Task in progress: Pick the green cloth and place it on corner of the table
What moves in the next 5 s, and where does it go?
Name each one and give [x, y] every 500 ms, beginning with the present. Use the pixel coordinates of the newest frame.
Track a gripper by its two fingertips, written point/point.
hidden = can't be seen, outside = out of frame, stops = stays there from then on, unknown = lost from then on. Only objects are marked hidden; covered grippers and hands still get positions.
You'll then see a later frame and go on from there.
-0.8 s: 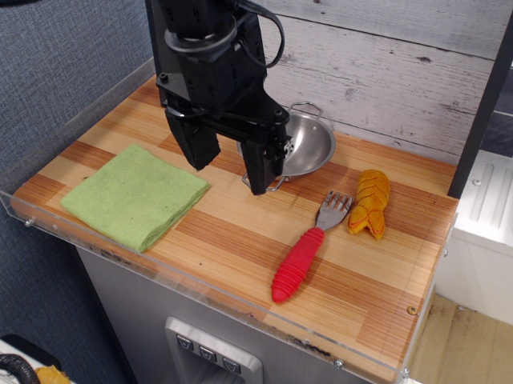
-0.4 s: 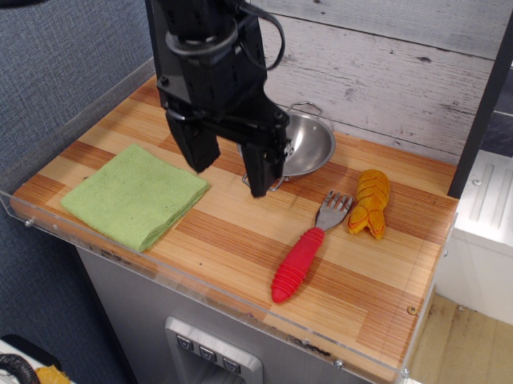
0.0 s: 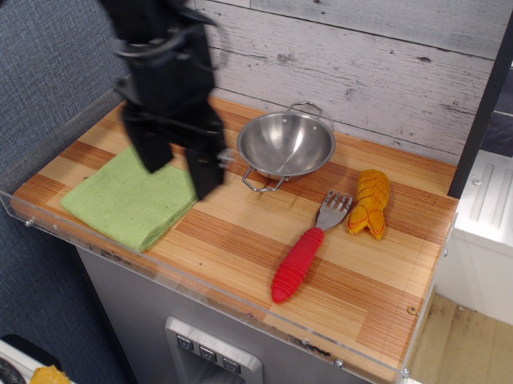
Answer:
green cloth: [135, 196] [135, 196] [135, 196] [135, 196] [137, 197] [137, 198] [152, 175] [188, 142] [207, 130] stops
black robot gripper: [156, 169]/[204, 196] [112, 168]/[154, 187] [108, 174]/[143, 194] [116, 182]/[148, 206] [130, 195]/[162, 221] [133, 201]/[166, 227] [149, 178]/[180, 200] [189, 143]/[218, 162] [207, 129]/[236, 149] [207, 92]/[241, 110] [210, 54]/[247, 71]

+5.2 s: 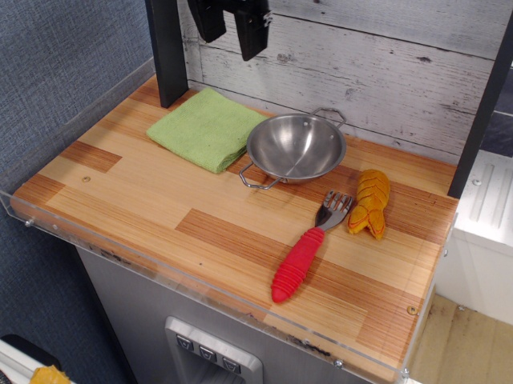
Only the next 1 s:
black robot gripper: [212, 40]/[250, 58] [211, 56]/[259, 72] [209, 75]/[259, 93]

